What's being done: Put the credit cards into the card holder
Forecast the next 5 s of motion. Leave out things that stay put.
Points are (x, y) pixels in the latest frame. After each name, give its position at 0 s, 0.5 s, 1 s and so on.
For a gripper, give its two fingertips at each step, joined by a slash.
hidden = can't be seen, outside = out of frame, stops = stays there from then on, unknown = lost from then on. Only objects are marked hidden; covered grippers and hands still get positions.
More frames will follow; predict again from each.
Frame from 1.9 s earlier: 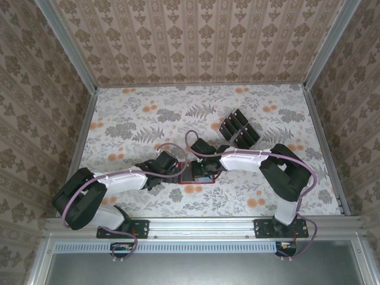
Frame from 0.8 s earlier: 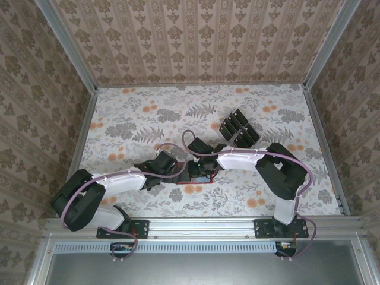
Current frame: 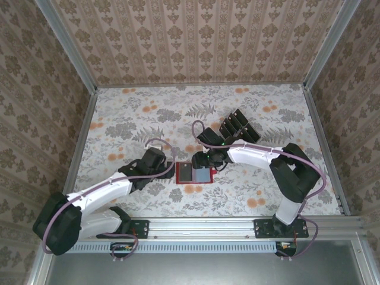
robot's left gripper: (149, 164)/(169, 166) (151, 168)/(171, 169) (151, 169)/(171, 171) (151, 171)/(171, 173) (152, 171)/(172, 174) (152, 171)/(173, 174) (152, 168)/(173, 170) (154, 170)/(175, 171) (162, 170)/(182, 174) (172, 170)/(191, 176) (177, 168)/(196, 175)
robot's right gripper: (196, 164)/(207, 163) (197, 166)/(206, 165) (194, 172)/(195, 172) (193, 176)/(193, 176) (192, 177)/(192, 177) (191, 177)/(191, 177) (196, 163)/(205, 161) (196, 166)/(204, 164) (190, 168)/(199, 167) stops

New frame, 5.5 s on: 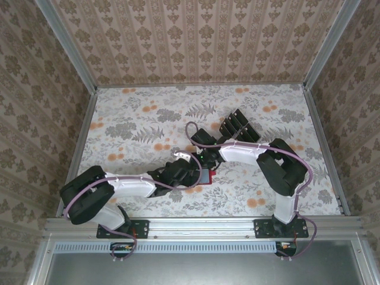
robot's left gripper: (178, 166)/(196, 173) (176, 169)/(194, 174) (173, 170)/(192, 175) (169, 170)/(189, 176) (169, 173)/(189, 178) (169, 172)/(187, 177) (169, 172)/(187, 177) (169, 172)/(187, 177) (169, 172)/(187, 177) (152, 169)/(172, 170) (139, 173)/(159, 172)
robot's right gripper: (190, 166)/(199, 165) (192, 160)/(201, 159) (189, 169)/(197, 169) (185, 169)/(193, 168) (184, 169)/(193, 168) (186, 162)/(195, 161) (192, 168)/(202, 168) (190, 168)/(200, 168) (186, 167)/(195, 167) (178, 167)/(188, 167) (169, 168)/(179, 167)

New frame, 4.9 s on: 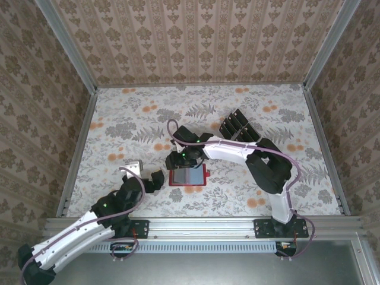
black credit card: (226, 132) (226, 132) hidden (226, 132) (225, 132) (225, 132) (224, 130) (219, 127) (205, 143) (190, 171) (187, 173)
robot's left gripper: (139, 172)/(159, 170) (141, 176)/(161, 176) (146, 170)/(166, 170) (146, 160)/(167, 160) (148, 161)/(168, 161) (149, 160)/(168, 160) (149, 160)/(169, 160) (149, 160)/(169, 160) (147, 165)/(167, 165) stops
robot's right gripper: (169, 167)/(179, 166) (167, 169)/(177, 168) (186, 137)/(196, 137) (217, 133)/(224, 131) (222, 131)/(228, 128) (225, 132)/(228, 130) (225, 132)/(225, 132) (223, 128)/(223, 128) (200, 144)/(201, 143) (191, 168)/(191, 168) (191, 170)/(191, 170)

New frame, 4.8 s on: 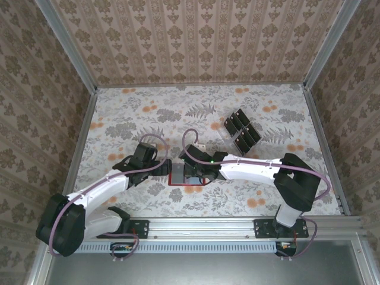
red card holder: (187, 175) (190, 172) (195, 169) (194, 169) stops
black credit card: (178, 174) (180, 171) (185, 168) (184, 168) stops
black credit card: (188, 172) (191, 170) (197, 166) (196, 165) stops
robot's left gripper: (147, 165)/(167, 164) (148, 165)/(168, 165) (153, 166)/(173, 168) (162, 160)/(181, 163) (166, 162)/(184, 168) (163, 165)/(182, 171) (160, 166)/(179, 170) stops
robot's right gripper: (190, 168)/(191, 168) (197, 169)/(197, 169) (200, 163)/(201, 163) (200, 162)/(201, 162) (199, 162)/(199, 162) (199, 162)/(199, 162) (199, 162)/(199, 162) (198, 161)/(199, 161) (199, 165)/(199, 165) (196, 162)/(196, 162) (197, 165)/(197, 165)

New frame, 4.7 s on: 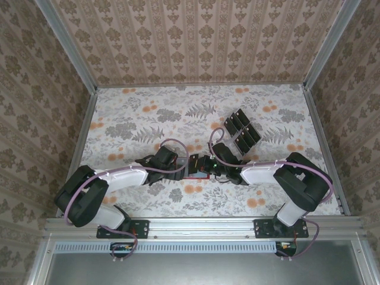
black credit card: (194, 164) (194, 165) (194, 166) (193, 166) (195, 166) (194, 166) (193, 166) (193, 168) (192, 168) (188, 168) (186, 168)
robot's right gripper: (196, 164)/(197, 164) (197, 165)/(198, 166) (197, 166)/(197, 166) (197, 167)/(198, 168) (199, 167)/(199, 167) (198, 166)/(198, 166) (196, 167)/(197, 167) (197, 169)/(198, 169) (197, 169)/(197, 169) (192, 168)/(193, 169) (185, 166)/(191, 168)

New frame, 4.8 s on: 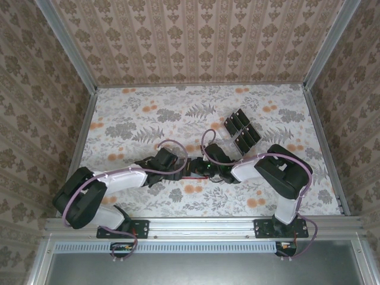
robot's left gripper: (158, 167)/(178, 170) (150, 167)/(171, 169) (150, 169)/(170, 170) stops
robot's right gripper: (188, 167)/(190, 168) (188, 168)/(196, 170) (191, 162)/(198, 162) (196, 167)/(197, 167) (193, 168)/(193, 168) (189, 168)/(189, 168) (184, 169)/(185, 169) (187, 166)/(187, 166) (189, 168)/(190, 168) (188, 169)/(188, 169) (186, 168)/(186, 168)

